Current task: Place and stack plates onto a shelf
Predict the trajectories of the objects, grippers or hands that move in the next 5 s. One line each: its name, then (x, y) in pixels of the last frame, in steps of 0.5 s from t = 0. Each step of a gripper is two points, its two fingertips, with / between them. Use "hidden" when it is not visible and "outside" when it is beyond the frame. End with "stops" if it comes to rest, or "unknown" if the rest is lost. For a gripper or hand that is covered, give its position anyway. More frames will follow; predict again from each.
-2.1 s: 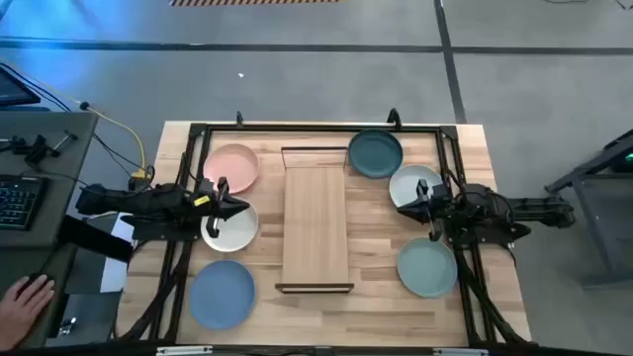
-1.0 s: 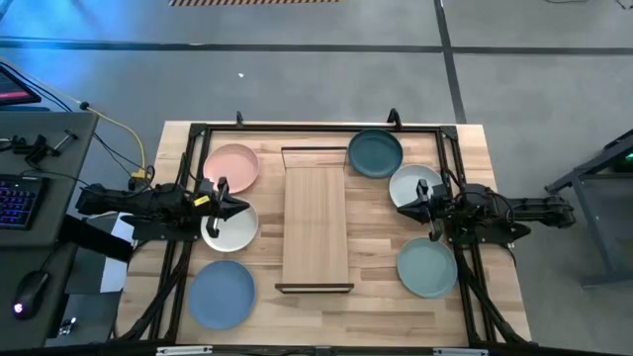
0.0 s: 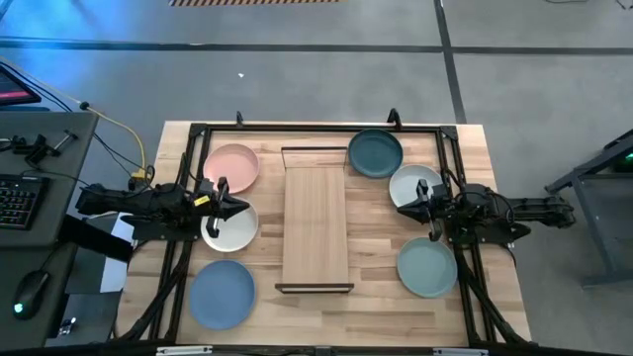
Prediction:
robot's right gripper: (398, 211)/(398, 211) (398, 211)/(398, 211) (398, 211)/(398, 211) (398, 211)/(398, 211) (398, 211)/(398, 211) (398, 211)/(398, 211) (398, 211)/(398, 211) (425, 166)/(425, 166) (420, 149)/(419, 149) (402, 159)/(412, 162) (393, 153)/(404, 157)

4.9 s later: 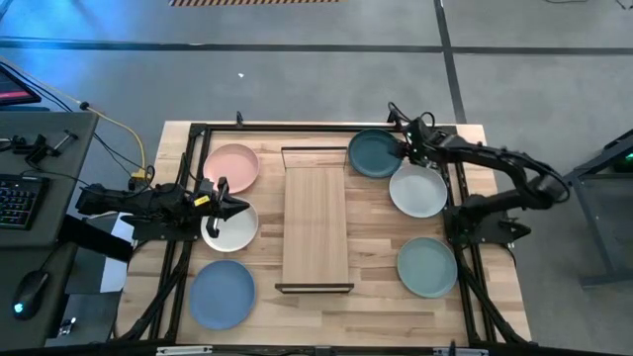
dark teal plate: (375, 153) (375, 153) (377, 146) (378, 126) (349, 154) (333, 210) (325, 192) (321, 190) stops
robot's right gripper: (397, 154)/(408, 158) (393, 156)/(401, 159) (401, 150)/(401, 150) (409, 123)/(409, 123) (365, 144)/(365, 144) (359, 194)/(359, 194) (348, 189)/(348, 189) (339, 185)/(339, 185) (342, 184)/(342, 184) (339, 187)/(345, 188) (345, 189)/(345, 189)

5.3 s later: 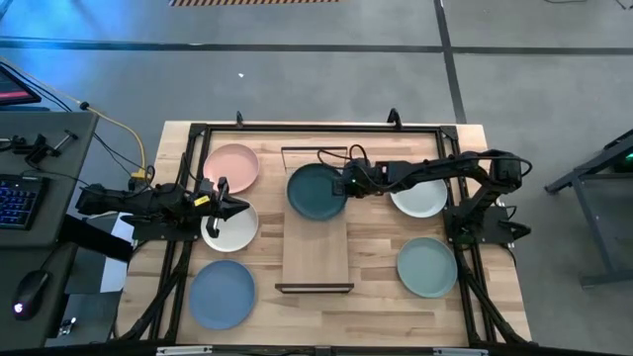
robot's left gripper: (250, 206)/(250, 206) (250, 206)/(250, 206) (250, 206)/(250, 206) (250, 206)/(250, 206) (250, 206)/(250, 206) (249, 205)/(249, 205) (231, 163)/(231, 163) (240, 156)/(244, 159) (244, 175)/(251, 178) (242, 183)/(250, 187) (241, 186)/(250, 190)
robot's right gripper: (343, 192)/(343, 192) (340, 187)/(340, 187) (340, 186)/(344, 186) (354, 177)/(362, 175) (375, 183)/(381, 181) (373, 180)/(374, 174) (373, 178)/(374, 173) stops

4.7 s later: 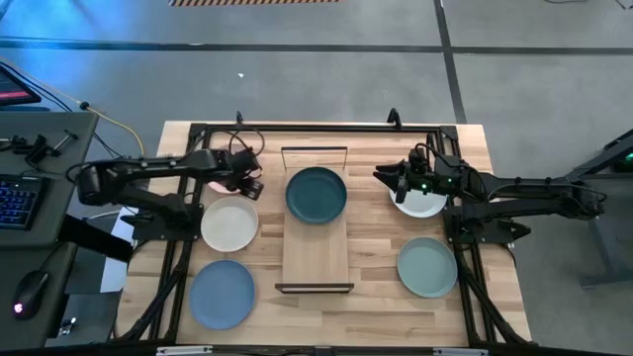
pink plate: (230, 168) (230, 168) (230, 168) (228, 165) (231, 140) (256, 149) (287, 167) (318, 184) (326, 231) (328, 245) (327, 236)
robot's left gripper: (241, 184)/(249, 188) (241, 186)/(250, 191) (244, 187)/(247, 188) (248, 176)/(248, 176) (249, 154)/(249, 154) (251, 129)/(251, 129) (273, 131)/(273, 131) (305, 212)/(305, 212) (302, 265)/(302, 265) (309, 273)/(309, 273) (309, 273)/(309, 273)
robot's right gripper: (373, 173)/(376, 169) (373, 173)/(376, 169) (373, 173)/(376, 169) (374, 174)/(376, 170) (374, 174)/(376, 170) (374, 173)/(376, 169) (376, 163)/(379, 160) (375, 163)/(378, 160) (372, 182)/(372, 180) (373, 188)/(373, 186) (372, 190)/(373, 188)

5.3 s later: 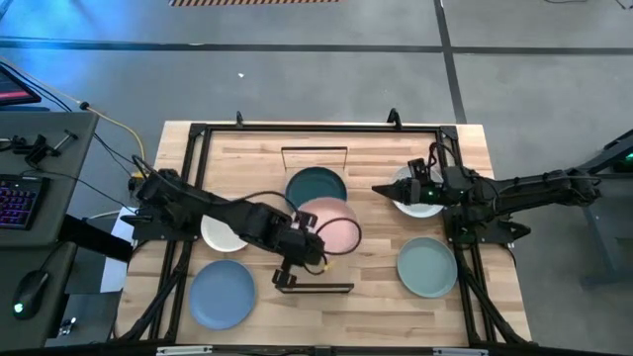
pink plate: (325, 227) (322, 222) (322, 220) (327, 219) (331, 218) (333, 213) (332, 209) (331, 206) (330, 225) (330, 244) (325, 254)
robot's left gripper: (310, 256)/(310, 256) (309, 249)/(309, 249) (310, 248)/(310, 248) (316, 247)/(316, 247) (321, 246)/(321, 246) (323, 243)/(323, 244) (323, 236)/(322, 244) (318, 213)/(317, 224) (287, 178)/(290, 189) (262, 171)/(267, 182) (267, 179)/(271, 190)
robot's right gripper: (374, 189)/(372, 189) (361, 222)/(362, 223) (356, 214)/(357, 217) (353, 213)/(357, 219) (353, 209)/(355, 215) (353, 209)/(354, 212) (353, 209)/(354, 212) (353, 208)/(354, 211) (354, 216)/(355, 218) (352, 244)/(354, 246) (346, 254)/(348, 255)

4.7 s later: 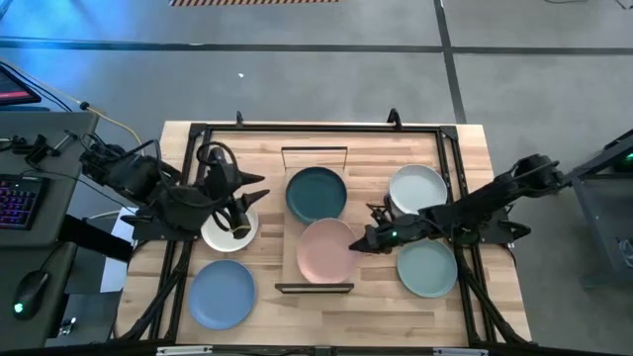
pink plate: (329, 251) (322, 256) stops
robot's left gripper: (265, 176)/(269, 187) (268, 180)/(272, 191) (268, 183)/(273, 194) (267, 182)/(271, 193) (259, 168)/(265, 178) (307, 217)/(310, 226) (302, 190)/(303, 199) (279, 192)/(278, 199) (276, 183)/(276, 190) stops
robot's right gripper: (349, 249)/(352, 250) (344, 254)/(347, 255) (344, 254)/(348, 255) (352, 248)/(358, 248) (390, 227)/(396, 225) (392, 216)/(396, 215) (383, 192)/(383, 191) (376, 188)/(376, 187) stops

